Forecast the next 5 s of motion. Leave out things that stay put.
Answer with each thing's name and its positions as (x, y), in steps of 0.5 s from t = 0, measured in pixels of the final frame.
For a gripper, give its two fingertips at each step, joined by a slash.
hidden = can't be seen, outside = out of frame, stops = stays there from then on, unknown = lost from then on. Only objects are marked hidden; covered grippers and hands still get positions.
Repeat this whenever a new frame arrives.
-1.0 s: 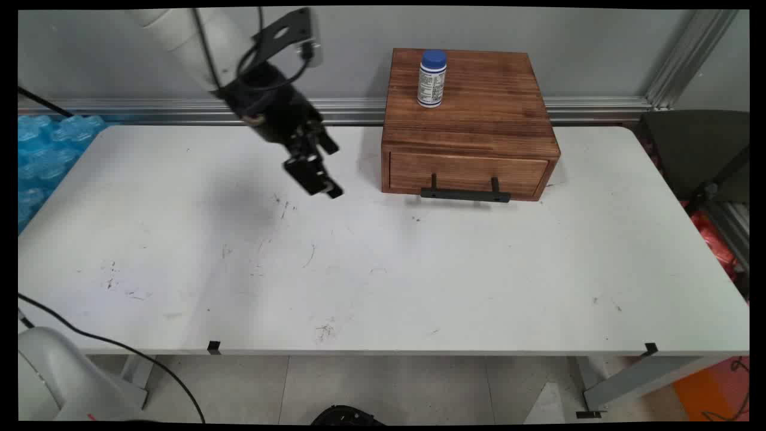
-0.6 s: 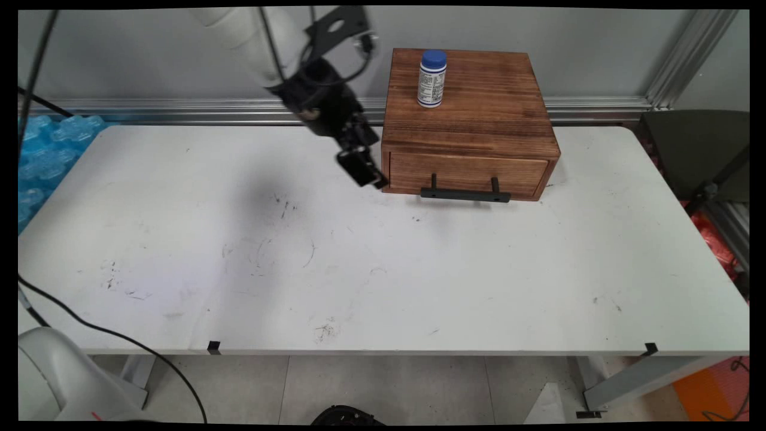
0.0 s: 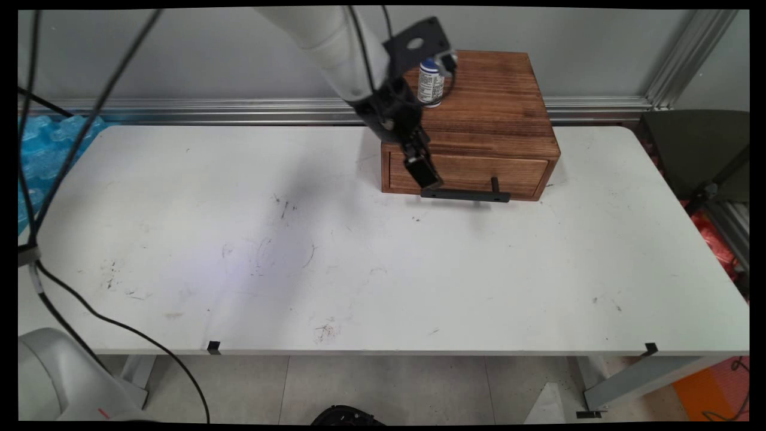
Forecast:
wooden drawer with black handle: (464, 132) (464, 132) (464, 132) (464, 132) (465, 138) (466, 144) (467, 153) (469, 171) (471, 188) (472, 203) (473, 217)
orange and black snack packet: hidden hidden hidden hidden hidden hidden hidden hidden (459, 179) (460, 194) (461, 208)
blue packet: hidden hidden hidden hidden hidden hidden (466, 168) (467, 187) (468, 204) (470, 220) (471, 234)
black robot gripper: (433, 186)/(424, 144) (453, 201)/(444, 160) (469, 217)/(458, 176) (471, 228)/(463, 188) (471, 240)/(463, 198) (470, 252)/(463, 207) (469, 268)/(463, 221) (465, 295)/(461, 244) (460, 324)/(457, 269) (456, 351)/(454, 293) (453, 375)/(452, 314)

